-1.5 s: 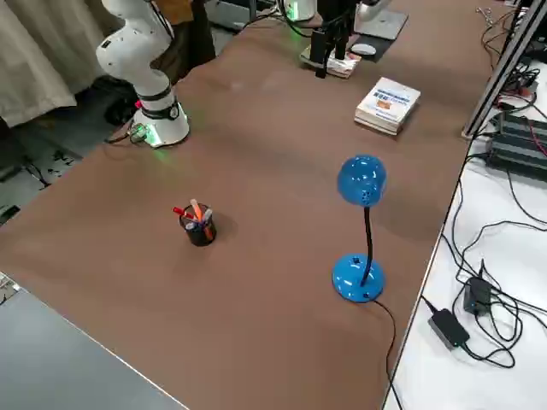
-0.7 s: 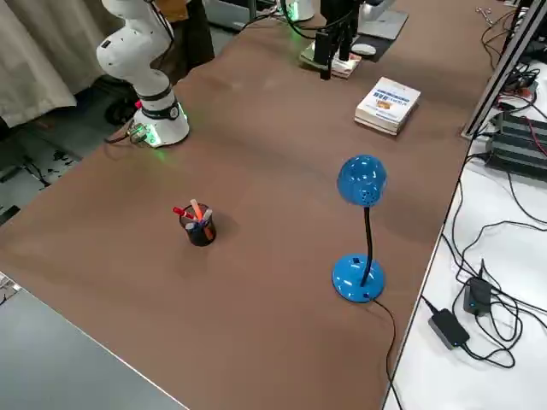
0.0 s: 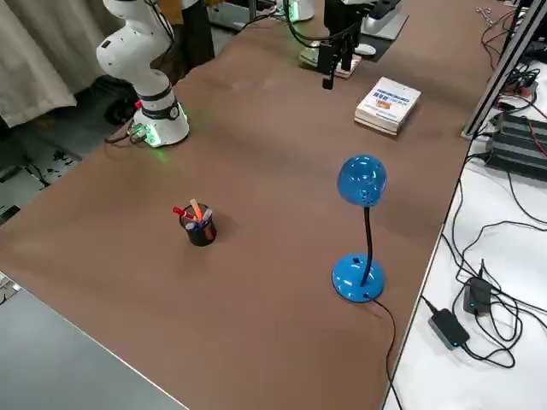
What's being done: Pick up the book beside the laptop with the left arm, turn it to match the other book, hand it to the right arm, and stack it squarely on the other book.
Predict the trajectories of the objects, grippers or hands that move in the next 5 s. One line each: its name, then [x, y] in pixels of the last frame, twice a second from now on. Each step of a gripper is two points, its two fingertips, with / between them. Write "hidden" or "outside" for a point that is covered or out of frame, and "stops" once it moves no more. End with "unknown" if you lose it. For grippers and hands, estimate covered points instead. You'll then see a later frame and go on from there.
book with colorful cover: [330, 60] [330, 60] [330, 60] [330, 60] [330, 60] [330, 60] [330, 60] [331, 60] [332, 61] [333, 61] [345, 58]
robot's left gripper: outside outside [340, 6]/[342, 10] [329, 30]/[332, 34] [331, 33]/[332, 38] [329, 40]/[329, 44] [330, 42]/[330, 45] [331, 43]/[331, 47] [333, 45]/[332, 50] [332, 49]/[332, 50] [337, 47]/[337, 49]
robot's right gripper: [329, 87]/[346, 70] [328, 90]/[344, 74] [330, 89]/[344, 73] [331, 87]/[345, 72] [331, 87]/[345, 72] [328, 90]/[342, 74] [327, 90]/[342, 75] [331, 86]/[346, 70] [335, 80]/[350, 66] [322, 100]/[340, 83] [321, 97]/[338, 80]

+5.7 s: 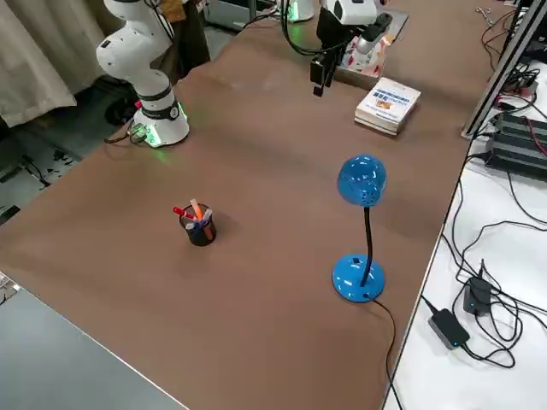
book with colorful cover: [362, 53] [389, 36] [405, 37] [418, 43] [422, 51] [410, 65] [403, 74] [398, 81] [394, 85] [390, 87] [387, 88]
robot's left gripper: [357, 31]/[357, 33] [377, 17]/[378, 19] [398, 14]/[399, 16] [411, 20]/[412, 22] [416, 32]/[418, 35] [405, 42]/[407, 45] [404, 52]/[407, 55] [404, 58]/[406, 60] [406, 65]/[409, 67] [406, 67]/[410, 69] [403, 69]/[406, 71]
robot's right gripper: [319, 93]/[327, 85] [322, 90]/[323, 90] [327, 87]/[327, 87] [343, 93]/[343, 93] [360, 94]/[360, 94] [365, 96]/[366, 96] stops

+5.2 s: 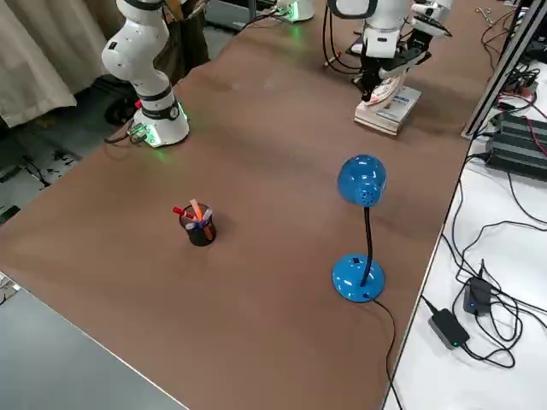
robot's left gripper: [402, 70]/[406, 71] [402, 71]/[405, 72] [402, 71]/[405, 73] [396, 72]/[409, 77] [406, 62]/[421, 67] [423, 19]/[436, 24] outside outside outside outside outside
robot's right gripper: [367, 98]/[368, 98] [369, 94]/[370, 94] [376, 81]/[377, 80] [383, 78]/[384, 78] [385, 76]/[386, 76] [392, 72]/[393, 72] [396, 69]/[396, 69] [394, 78]/[394, 78] [395, 84]/[395, 84] [398, 86]/[399, 85] [401, 89]/[402, 89]

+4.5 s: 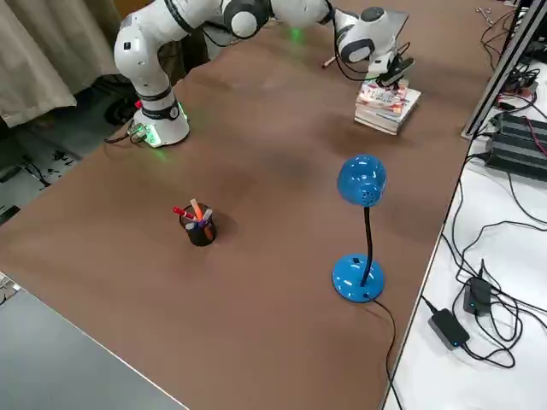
robot's right gripper: [398, 86]/[399, 85] [401, 89]/[402, 89] [403, 90]/[404, 90] [406, 92]/[406, 92] [406, 91]/[406, 91] [414, 74]/[414, 74] [407, 77]/[414, 72] [390, 76]/[406, 62] [360, 89]/[375, 71] [334, 73]/[351, 56] [323, 70]/[342, 54]

